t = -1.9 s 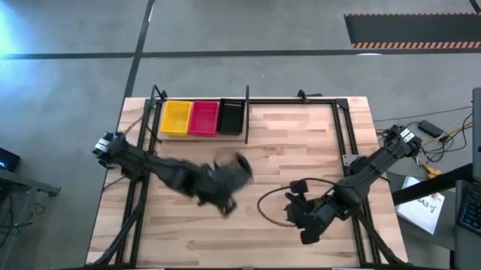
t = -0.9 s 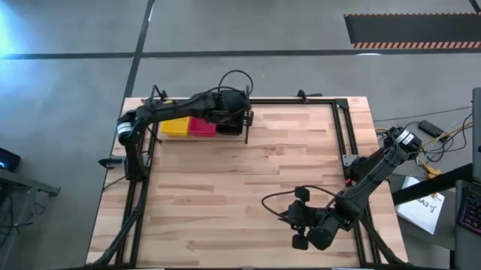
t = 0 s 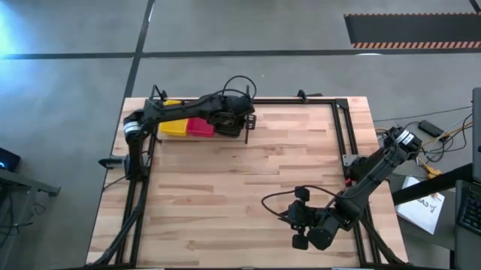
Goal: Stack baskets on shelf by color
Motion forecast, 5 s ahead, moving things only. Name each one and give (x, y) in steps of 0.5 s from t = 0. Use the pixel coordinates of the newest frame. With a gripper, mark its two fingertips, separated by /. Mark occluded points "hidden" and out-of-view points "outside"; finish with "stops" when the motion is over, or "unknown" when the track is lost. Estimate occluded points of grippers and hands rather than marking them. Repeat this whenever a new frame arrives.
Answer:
robot's left gripper: (236, 122)/(240, 122) (237, 134)/(239, 139) (230, 133)/(229, 139) (233, 128)/(233, 134) (231, 124)/(231, 130) (231, 130)/(231, 133) (234, 134)/(234, 134) (232, 130)/(232, 137) (226, 125)/(227, 132) (223, 128)/(224, 135) (235, 148)/(238, 155)
robot's right gripper: (279, 219)/(279, 217) (279, 219)/(279, 217) (279, 219)/(280, 217) (279, 218)/(279, 216) (279, 217)/(279, 215) (279, 216)/(279, 214) (278, 216)/(279, 214) (279, 216)/(279, 214) (279, 216)/(279, 214) (285, 215)/(285, 213) (314, 188)/(314, 187)

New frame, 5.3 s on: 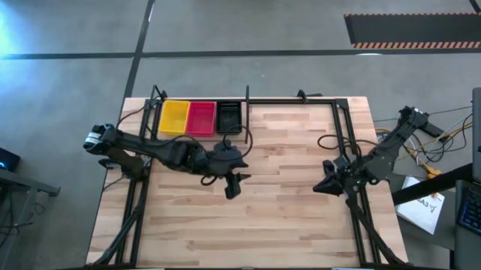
robot's left gripper: (248, 165)/(250, 173) (248, 168)/(251, 176) (248, 168)/(251, 176) (248, 168)/(251, 176) (246, 167)/(249, 176) (225, 160)/(227, 167) (203, 155)/(204, 161) (190, 151)/(191, 157) (187, 153)/(187, 153) (192, 158)/(192, 158) (193, 159)/(193, 159)
robot's right gripper: (312, 192)/(312, 192) (298, 173)/(298, 173) (304, 163)/(304, 163) (307, 163)/(307, 163) (304, 156)/(304, 156) (303, 161)/(303, 161) stops

